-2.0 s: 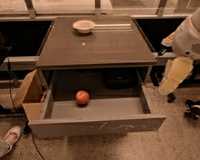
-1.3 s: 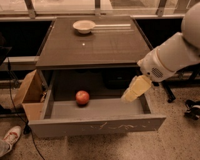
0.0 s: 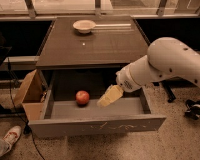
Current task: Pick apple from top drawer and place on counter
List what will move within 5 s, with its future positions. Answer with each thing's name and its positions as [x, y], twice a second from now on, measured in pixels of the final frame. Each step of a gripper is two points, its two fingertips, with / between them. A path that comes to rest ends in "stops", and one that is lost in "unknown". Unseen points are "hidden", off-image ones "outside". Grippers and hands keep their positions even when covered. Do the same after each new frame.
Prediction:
red apple: [82, 98] [82, 98] [82, 98] [82, 98] [82, 98] [82, 98] [82, 98] [82, 98] [85, 97] [88, 95] [88, 95]
robot gripper: [99, 105]/[117, 74] [90, 111]/[107, 81] [80, 117]/[97, 88] [78, 112]/[94, 86] [76, 111]/[91, 87] [76, 110]/[90, 88] [75, 107]/[88, 89] [75, 104]/[86, 91] [77, 102]/[87, 90] [80, 101]/[90, 88] [81, 101]/[90, 88]

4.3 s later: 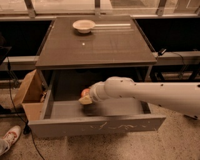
red apple: [87, 95] [88, 95] [88, 91] [88, 84] [87, 72] [88, 58] [88, 42] [88, 35] [89, 33] [90, 35] [91, 34]
robot gripper: [80, 101]/[90, 88] [80, 101]/[90, 88] [80, 98]/[90, 84] [80, 91]/[89, 76] [79, 81]/[88, 63] [80, 67]/[89, 49] [79, 50]/[90, 33] [79, 41]/[91, 28] [79, 38]/[91, 27] [81, 38]/[92, 29] [81, 40]/[94, 29]

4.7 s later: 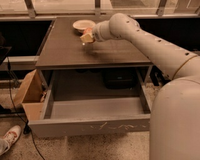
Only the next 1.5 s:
red apple: [90, 35] [91, 33] [93, 32] [94, 31]
robot gripper: [81, 38]/[92, 29] [81, 41]/[95, 29] [81, 44]/[98, 28] [82, 46]/[101, 28]

